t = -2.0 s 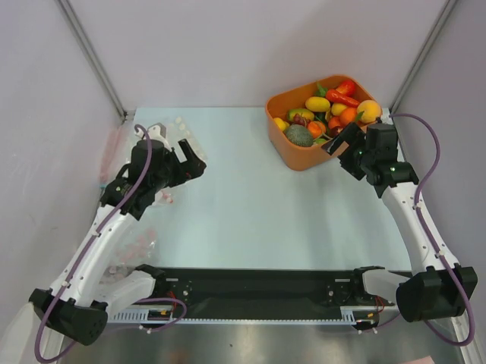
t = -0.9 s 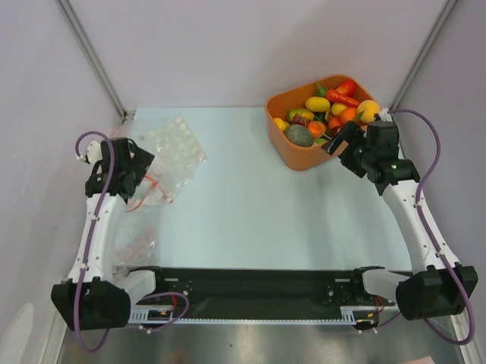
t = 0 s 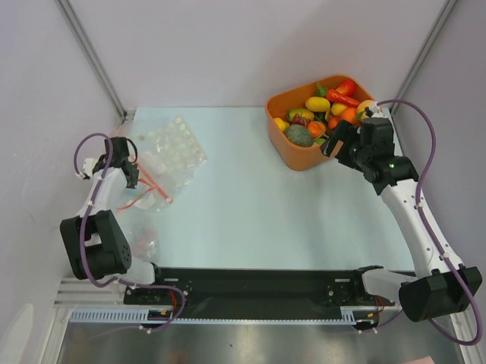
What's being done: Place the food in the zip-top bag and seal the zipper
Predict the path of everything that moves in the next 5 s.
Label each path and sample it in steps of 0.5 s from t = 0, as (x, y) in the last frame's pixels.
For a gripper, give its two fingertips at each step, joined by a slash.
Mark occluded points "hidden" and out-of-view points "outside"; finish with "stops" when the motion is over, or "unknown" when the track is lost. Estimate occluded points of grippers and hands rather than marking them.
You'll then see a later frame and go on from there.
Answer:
clear zip-top bag with orange zipper: (153, 175) (156, 167) (185, 158) (212, 146) (219, 135) (236, 134) (265, 144) (266, 149) (266, 150) (267, 146) (270, 146)
robot's left gripper: (132, 181)/(132, 181) (121, 164)/(121, 164) (177, 151)/(177, 151) (201, 131)/(201, 131) (198, 121)/(198, 121) (196, 156)/(196, 156) (170, 166)/(193, 155) (188, 160)/(210, 169) (224, 163)/(234, 176) (236, 165)/(239, 167) (239, 153)/(243, 155)
robot's right gripper: (323, 146)/(346, 157) (322, 147)/(344, 157) (296, 145)/(311, 148) (253, 153)/(268, 157) (245, 162)/(247, 163) (277, 148)/(277, 148) (282, 141)/(282, 141) (286, 145)/(286, 145) (290, 139)/(290, 139) (290, 124)/(290, 124) (291, 122)/(291, 122)

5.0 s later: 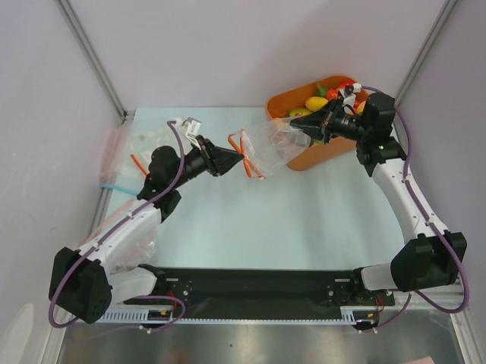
clear zip-top bag with orange zipper: (270, 146) (270, 145) (267, 139) (271, 137) (275, 151) (244, 155) (217, 162) (211, 170) (215, 167) stops
robot's left gripper: (239, 153)/(243, 155) (239, 147)/(244, 148) (240, 137)/(245, 139) (241, 132)/(241, 132) (240, 140)/(240, 140) (221, 135)/(221, 135) (207, 152)/(207, 152) (208, 144)/(208, 144) (214, 136)/(214, 136) (220, 134)/(220, 134) (221, 133)/(228, 128)
robot's right gripper: (291, 122)/(291, 122) (291, 121)/(291, 121) (291, 120)/(291, 120) (295, 120)/(295, 120) (321, 124)/(321, 124) (283, 117)/(283, 117) (255, 122)/(267, 134) (229, 150)/(241, 152) (216, 158)/(232, 157) (215, 159)/(231, 158) (226, 157)/(226, 157)

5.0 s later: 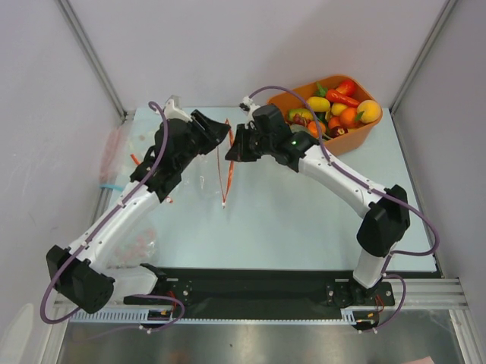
clear zip-top bag with orange zipper: (216, 167) (243, 162) (243, 162) (243, 161) (225, 155) (220, 156) stops
robot's left gripper: (220, 132)/(228, 126) (206, 135)/(224, 130) (225, 153)/(243, 151) (235, 158)/(235, 158) (221, 151)/(221, 151) (218, 151)/(218, 151) (215, 157)/(215, 157) (213, 156)/(213, 156) (211, 154)/(211, 154) (215, 154)/(215, 154) (216, 152)/(216, 152)
robot's right gripper: (228, 157)/(228, 157) (244, 153)/(244, 153) (244, 152)/(244, 152) (244, 152)/(244, 152) (249, 152)/(251, 153) (251, 143)/(271, 148) (298, 107)/(320, 117) (308, 100)/(325, 110) (303, 104)/(319, 111) (300, 106)/(313, 110) (295, 115)/(304, 117)

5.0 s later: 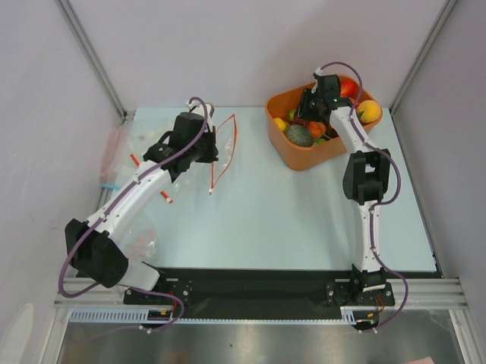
clear zip-top bag with orange zipper: (218, 155) (219, 156) (219, 158) (226, 158) (243, 155) (258, 158) (258, 161) (262, 163) (266, 162) (272, 160) (272, 153)
bunch of red grapes: (301, 121) (302, 120) (308, 115) (311, 109) (298, 111) (279, 129) (279, 143) (284, 151) (286, 145) (283, 136) (281, 155)
robot's left gripper: (216, 152)/(216, 152) (218, 153)/(218, 153) (219, 153)/(219, 153) (225, 155)/(225, 155) (243, 151)/(243, 151) (258, 151)/(258, 151) (263, 152)/(263, 152) (269, 152)/(269, 152) (273, 148)/(273, 148) (274, 148)/(274, 148) (274, 138)/(274, 138)
robot's right gripper: (295, 116)/(303, 118) (300, 114)/(304, 115) (304, 114)/(304, 114) (316, 87)/(316, 87) (299, 92)/(299, 92) (281, 111)/(281, 111) (279, 121)/(279, 121) (282, 126)/(282, 126) (287, 117)/(287, 117) (287, 113)/(287, 113) (288, 138)/(288, 138)

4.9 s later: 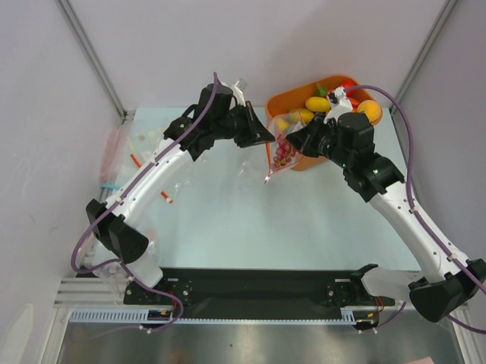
clear zip-top bag with orange zipper: (272, 152) (271, 154) (265, 159) (261, 161) (257, 161) (255, 162) stops
bunch of red grapes: (283, 152) (273, 168) (260, 180) (253, 182) (249, 181) (248, 182) stops
robot's left gripper: (274, 139)/(274, 139) (276, 137)/(276, 137) (263, 143)/(263, 143) (255, 139)/(255, 139) (252, 142)/(252, 142) (250, 145)/(250, 145) (250, 148)/(250, 148) (249, 147)/(249, 147) stops
robot's right gripper: (288, 136)/(288, 136) (272, 141)/(287, 143) (285, 130)/(301, 133) (307, 125)/(325, 130) (325, 119)/(341, 128) (332, 108)/(347, 120) (336, 90)/(349, 107) (365, 90)/(379, 112) (367, 95)/(383, 115) (367, 103)/(378, 115) (366, 97)/(378, 109)

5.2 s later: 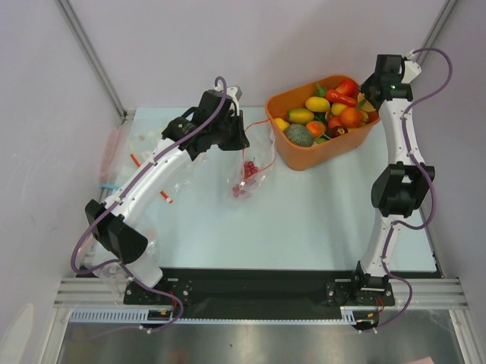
round yellow fruit with green leaf: (368, 101) (365, 96) (347, 96) (313, 108) (276, 122) (265, 139) (262, 156) (254, 175) (252, 175) stops
robot's right gripper: (368, 92)/(380, 104) (363, 88)/(376, 100) (345, 89)/(359, 100) (316, 98)/(332, 105) (274, 120)/(289, 122) (264, 136)/(279, 138) (259, 144)/(281, 147) (262, 136)/(285, 139) (274, 128)/(298, 133) (292, 121)/(315, 129) (308, 119)/(327, 131)

